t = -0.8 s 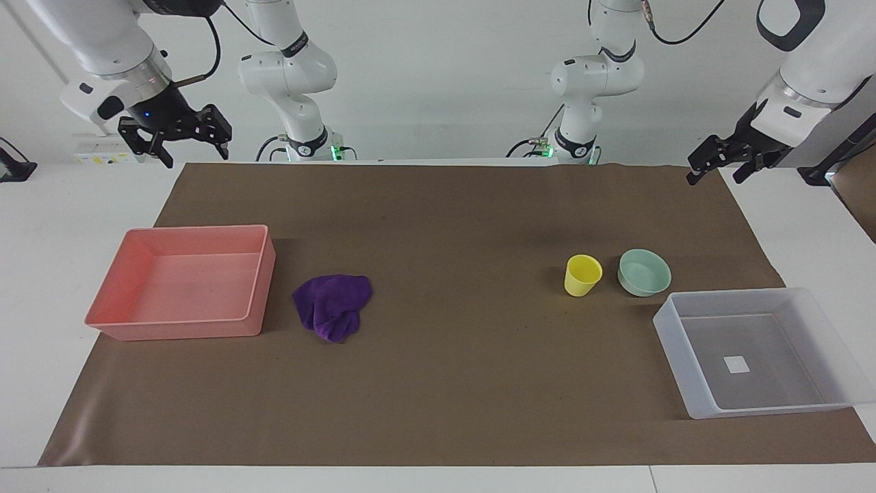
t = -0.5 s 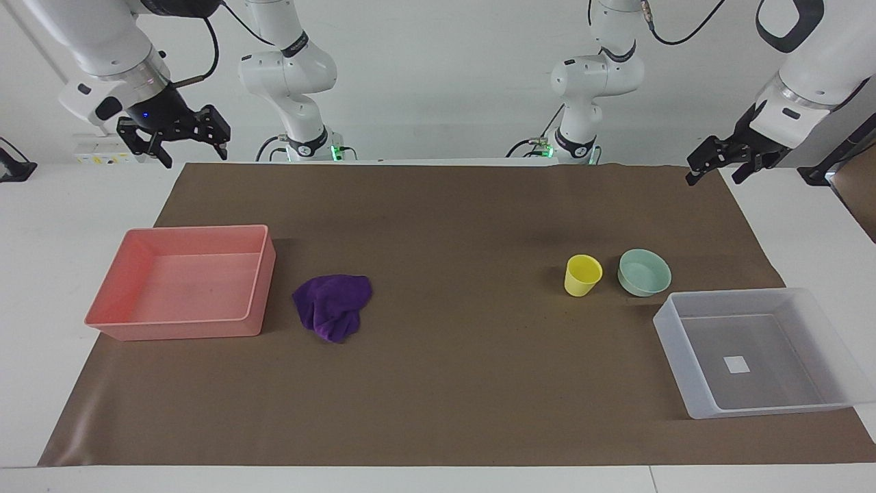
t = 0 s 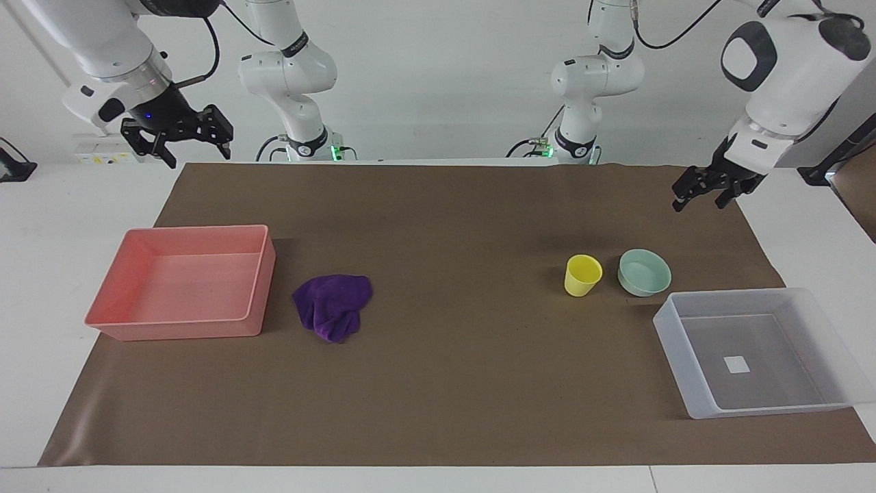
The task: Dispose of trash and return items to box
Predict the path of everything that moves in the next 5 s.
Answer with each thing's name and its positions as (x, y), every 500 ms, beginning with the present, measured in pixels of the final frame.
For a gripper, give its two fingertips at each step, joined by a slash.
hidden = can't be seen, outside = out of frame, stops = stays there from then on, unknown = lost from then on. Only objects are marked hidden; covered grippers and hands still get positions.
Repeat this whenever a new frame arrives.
purple cloth: (333, 305) (333, 305) (333, 305) (333, 306) (327, 302) (309, 290) (243, 246) (201, 246) (207, 270) (219, 285) (219, 285)
pale green bowl: (643, 273) (643, 273) (643, 273) (669, 253) (710, 279) (739, 368) (751, 374) stops
robot's left gripper: (679, 209)/(719, 206) (654, 248)/(686, 243) (650, 270)/(669, 267) (677, 252)/(677, 252) (747, 267)/(748, 267) (762, 356)/(767, 354) (754, 304)/(790, 293) (647, 253)/(687, 248) (594, 255)/(631, 252) (588, 265)/(612, 263) (599, 274)/(600, 274)
robot's right gripper: (176, 164)/(226, 156) (216, 211)/(263, 203) (275, 284)/(317, 276) (304, 315)/(338, 306) (321, 314)/(326, 313) (301, 284)/(304, 283) (228, 230)/(232, 229) (172, 230)/(175, 230) (191, 260)/(197, 259) (183, 261)/(223, 256) (208, 242)/(254, 236)

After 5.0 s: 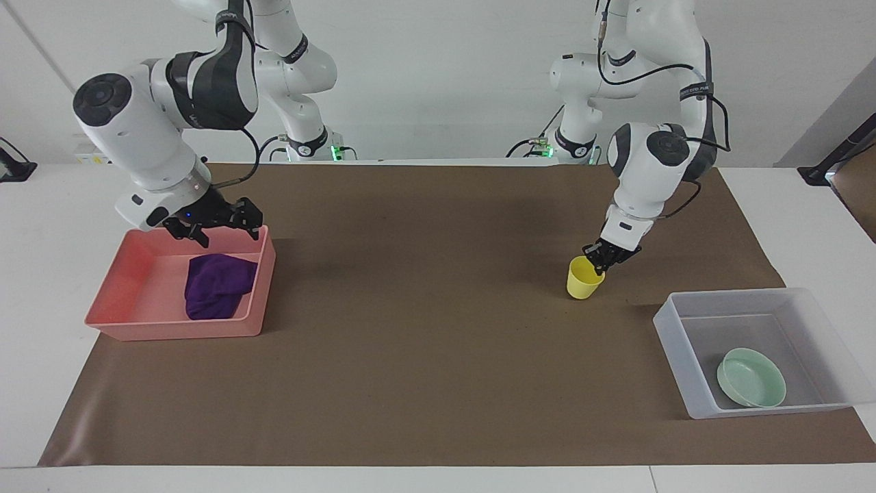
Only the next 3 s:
yellow cup: (584, 278) (619, 268) (714, 298) (761, 338) (757, 360) stops
robot's left gripper: (599, 274)/(600, 274) (628, 264)/(629, 264) (750, 256)/(750, 255) (779, 333)/(780, 332) (766, 351)/(767, 350) (772, 346)/(783, 330) (730, 260)/(759, 246)
robot's right gripper: (208, 243)/(254, 236) (192, 185)/(239, 179) (194, 171)/(242, 164) (193, 176)/(241, 169) stops

